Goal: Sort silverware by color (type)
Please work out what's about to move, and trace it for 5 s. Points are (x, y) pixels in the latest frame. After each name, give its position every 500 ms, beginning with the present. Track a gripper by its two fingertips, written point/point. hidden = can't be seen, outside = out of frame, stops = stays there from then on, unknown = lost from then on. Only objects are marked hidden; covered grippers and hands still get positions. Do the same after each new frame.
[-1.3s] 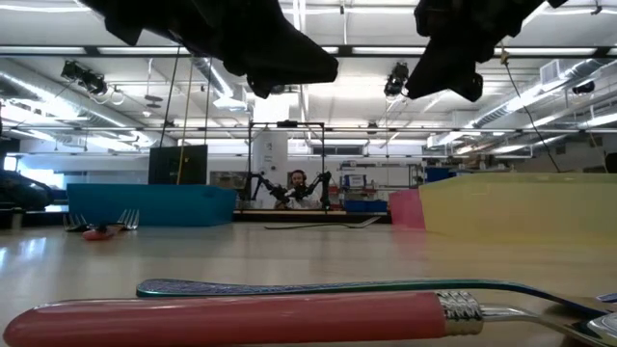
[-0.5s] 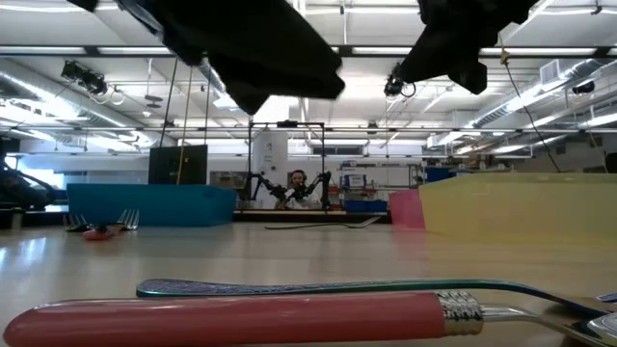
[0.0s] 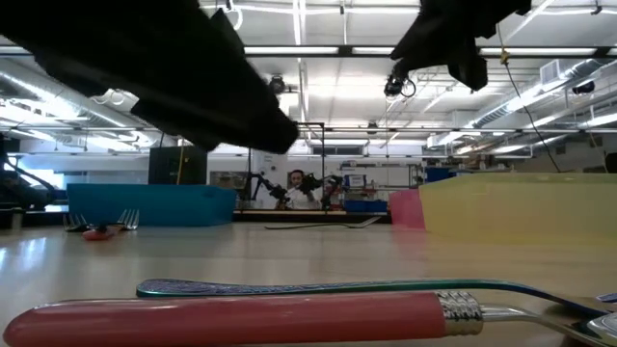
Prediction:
pink-handled fork: (357, 319) (366, 317) (376, 315) (386, 312) (380, 217) (379, 122) (308, 173) (251, 226) stops
robot's left gripper: (278, 123)/(255, 94) (360, 220)/(343, 206) (439, 275)/(449, 283) outside (424, 340)/outside (378, 95)/(375, 90) (312, 124)/(311, 124) (255, 89)/(254, 89) (205, 105)/(203, 105) (228, 160)/(218, 159) (247, 213)/(237, 214)
robot's right gripper: (392, 59)/(396, 69) (375, 76)/(380, 86) (378, 67)/(382, 78) (378, 63)/(382, 75) (382, 54)/(386, 66) (392, 40)/(396, 52) (411, 18)/(414, 30) (406, 15)/(410, 28) (365, 30)/(369, 38) (370, 35)/(374, 40) (396, 49)/(399, 51)

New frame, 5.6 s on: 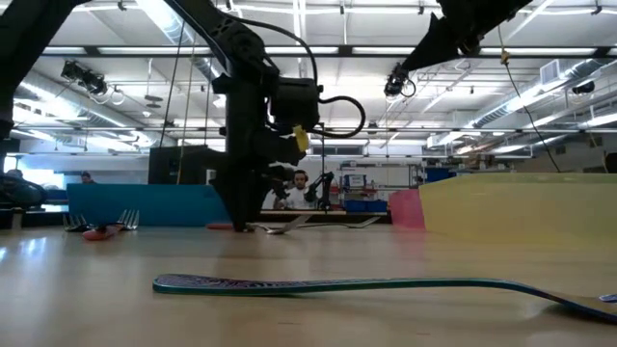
pink-handled fork: (257, 227) (260, 224) (263, 194) (287, 204) (311, 215) (321, 219) (321, 219) (321, 219) (321, 219) (321, 219) (313, 209)
robot's left gripper: (245, 243)/(234, 244) (253, 227)/(250, 227) (262, 198)/(260, 199) (243, 158)/(243, 158) (246, 146)/(246, 146) (304, 158)/(304, 159) (317, 184)/(319, 185) (308, 208)/(309, 208) (306, 212)/(307, 213) (300, 221)/(300, 222) (297, 222)/(297, 222)
robot's right gripper: (404, 67)/(407, 69) (413, 56)/(415, 57) (433, 36)/(435, 37) (436, 57)/(439, 56) (437, 62)/(441, 61) (433, 62)/(436, 62) stops

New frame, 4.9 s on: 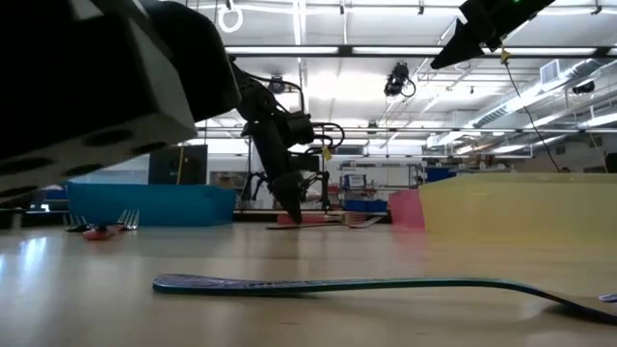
pink-handled fork: (321, 219) (279, 170) (236, 121) (181, 142) hidden hidden hidden hidden hidden hidden hidden
robot's left gripper: (299, 222)/(299, 223) (288, 186)/(288, 186) (223, 116)/(223, 116) (168, 140)/(168, 140) (135, 179)/(135, 179) (142, 179)/(143, 180) (166, 172)/(166, 172) (207, 156)/(206, 155) (250, 119)/(248, 114) (298, 128)/(295, 120) (371, 117)/(370, 102)
robot's right gripper: (432, 67)/(435, 67) (432, 67)/(434, 68) (433, 84)/(435, 84) (429, 95)/(431, 95) (423, 89)/(426, 89) (419, 86)/(422, 88) (436, 76)/(436, 83) (441, 97)/(438, 104) (410, 59)/(405, 70) (384, 25)/(381, 36) outside/(402, 13)

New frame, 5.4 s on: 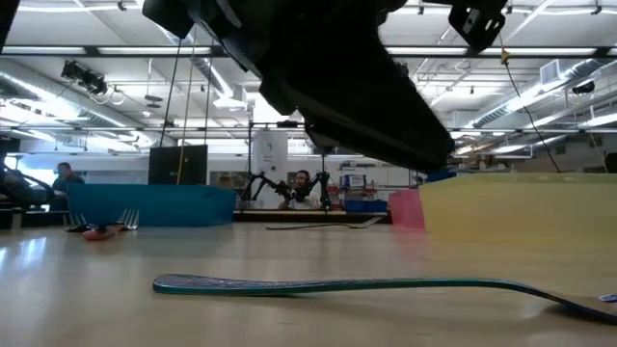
iridescent metal fork: (407, 288) (407, 288) (407, 288) (415, 279) (392, 246) (366, 218) (335, 197) (325, 175) (335, 154) (345, 142) (352, 141)
robot's left gripper: (440, 157)/(447, 141) (453, 227)/(465, 219) (433, 303)/(446, 313) (417, 311)/(418, 312) (400, 242)/(400, 243) (363, 216)/(363, 216) (322, 187)/(322, 187) (323, 177)/(323, 178) (340, 150)/(340, 150) (359, 136)/(359, 137) (359, 141)/(359, 141)
robot's right gripper: outside outside outside outside outside outside outside (420, 36)/(423, 37) (401, 87)/(404, 89) (369, 99)/(374, 102) (394, 99)/(399, 104)

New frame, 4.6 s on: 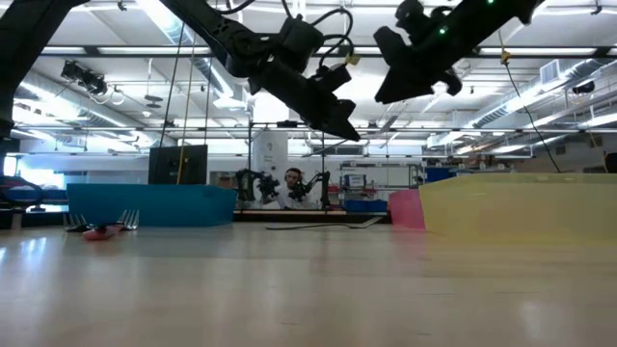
iridescent metal fork: (347, 141) (353, 141) (360, 133) (367, 126) (368, 126) (369, 125) (375, 129) (381, 133) (424, 140) (472, 156) (476, 177)
robot's left gripper: (357, 138)/(358, 138) (366, 137)/(366, 137) (373, 126)/(374, 127) (379, 120)/(380, 121) (382, 117)/(382, 118) (383, 118)/(384, 118) (383, 119)/(384, 119) (377, 129)/(379, 131) (342, 143)/(346, 149) (335, 159)/(338, 166) (321, 173)/(323, 180)
robot's right gripper: (376, 99)/(382, 101) (396, 98)/(400, 103) (390, 97)/(394, 104) (390, 110)/(394, 117) (388, 112)/(392, 119) (388, 113)/(392, 120) (386, 109)/(388, 113) (387, 110)/(387, 110) (425, 111)/(425, 111) (462, 127)/(462, 127) (472, 153)/(472, 153)

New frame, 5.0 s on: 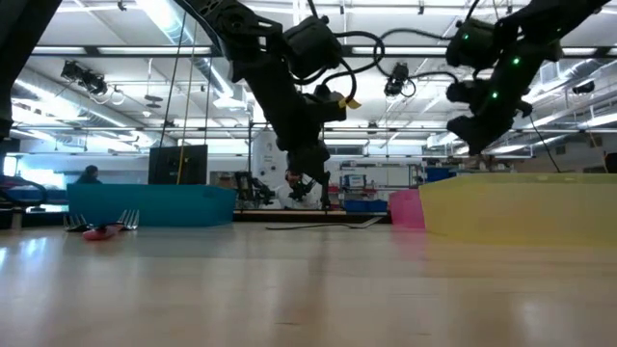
robot's left gripper: (321, 173)/(323, 180) (321, 173)/(324, 180) (318, 176)/(321, 182) (318, 176)/(320, 182) (323, 172)/(326, 179) (325, 171)/(328, 178) (324, 172)/(327, 178) (325, 171)/(327, 178) (330, 168)/(331, 175) (334, 170)/(336, 176) (330, 177)/(334, 181)
robot's right gripper: (472, 153)/(472, 153) (469, 175)/(471, 174) (466, 172)/(467, 171) (468, 179)/(469, 178) (462, 180)/(465, 177) (448, 165)/(454, 162) (473, 154)/(476, 159) (514, 142)/(513, 148) (503, 145)/(501, 147) (547, 134)/(536, 142) outside

